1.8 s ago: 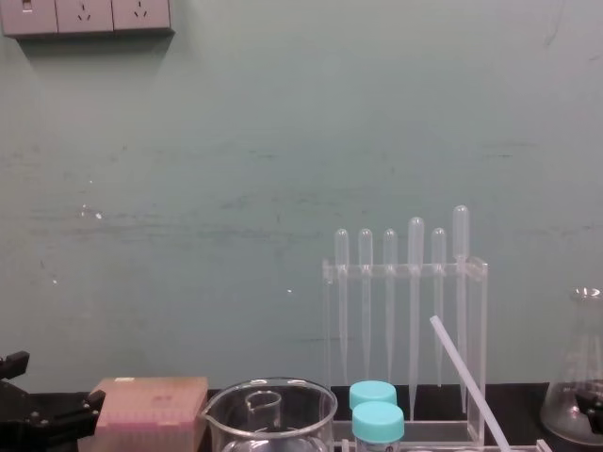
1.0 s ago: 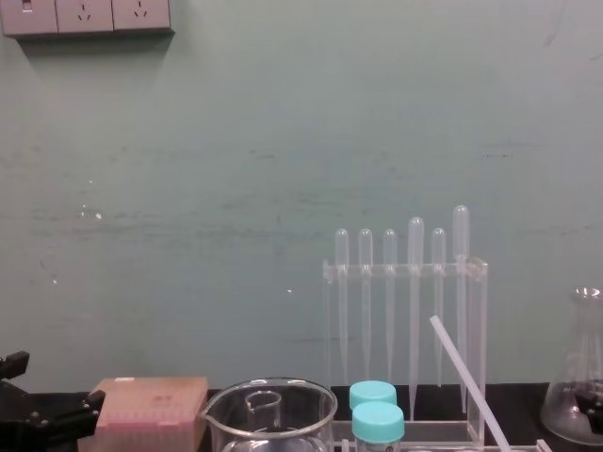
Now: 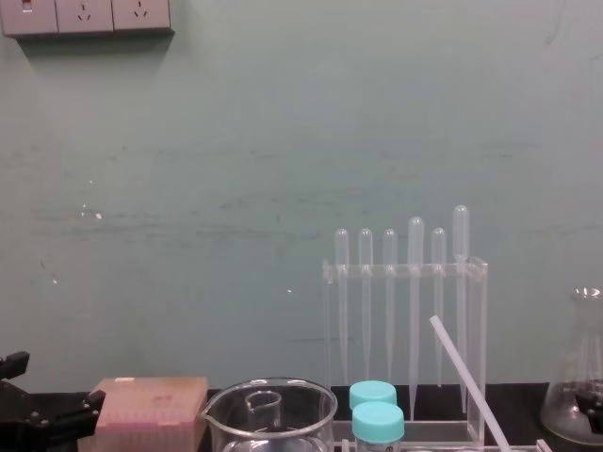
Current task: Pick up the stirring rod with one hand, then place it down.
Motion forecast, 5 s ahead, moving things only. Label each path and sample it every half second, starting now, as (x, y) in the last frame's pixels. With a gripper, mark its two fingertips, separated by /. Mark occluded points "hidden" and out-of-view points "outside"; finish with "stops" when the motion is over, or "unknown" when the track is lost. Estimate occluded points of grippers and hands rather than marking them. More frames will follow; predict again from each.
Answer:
white plastic stirring rod: (496, 430) (496, 430) (496, 430) (496, 430) (496, 430) (496, 430) (496, 430) (495, 430) (494, 430) (494, 404) (503, 322)
right black gripper: (592, 417)/(579, 399) (592, 417)/(579, 399) (601, 388)/(591, 369) (558, 309)/(543, 281) (476, 355)/(498, 329) (411, 392)/(461, 368) (412, 391)/(456, 370) (423, 386)/(448, 373) (432, 382)/(443, 376) (437, 350)/(445, 346) (453, 260)/(462, 256)

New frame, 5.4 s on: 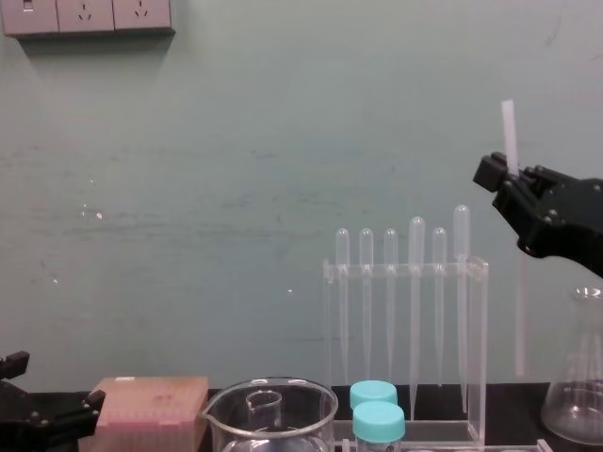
white plastic stirring rod: (517, 238) (521, 253) (524, 267) (526, 276) (526, 276) (526, 276) (526, 276) (526, 276) (526, 276) (526, 277) (522, 296)
right black gripper: (481, 172)/(492, 166) (484, 186)/(495, 180) (488, 200)/(499, 194) (490, 208)/(501, 202) (490, 208)/(501, 202) (490, 208)/(501, 202) (490, 208)/(501, 202) (490, 208)/(501, 202) (490, 208)/(501, 202) (489, 209)/(501, 202) (481, 225)/(492, 219)

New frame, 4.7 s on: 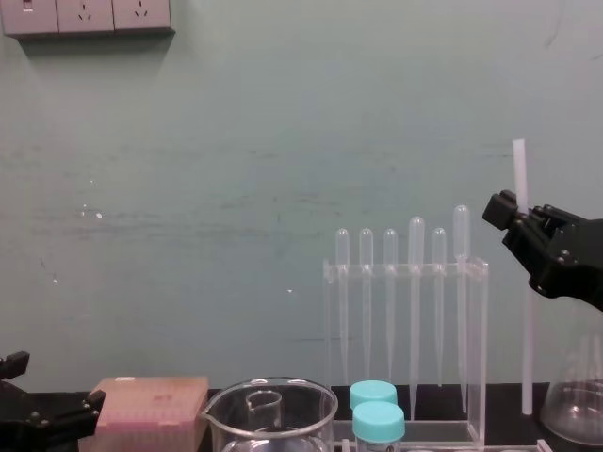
white plastic stirring rod: (526, 278) (519, 308) (543, 322) (537, 331) (527, 361) (514, 405) (511, 416) (505, 421) (497, 430) stops
right black gripper: (489, 209)/(500, 202) (476, 235)/(487, 230) (495, 253)/(506, 247) (491, 262)/(502, 255) (481, 292)/(492, 287) (468, 340)/(478, 336) (464, 354)/(474, 349) (458, 354)/(475, 345) (468, 355)/(489, 340) (518, 355)/(520, 336) (567, 355)/(550, 333)

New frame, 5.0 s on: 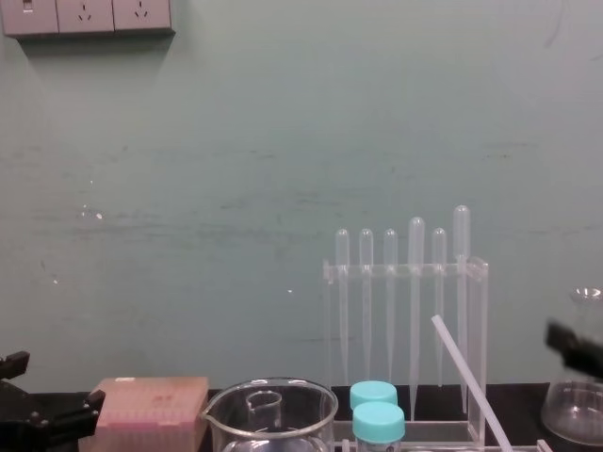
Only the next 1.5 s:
right black gripper: (567, 355)/(550, 333) (588, 420)/(572, 402) stops

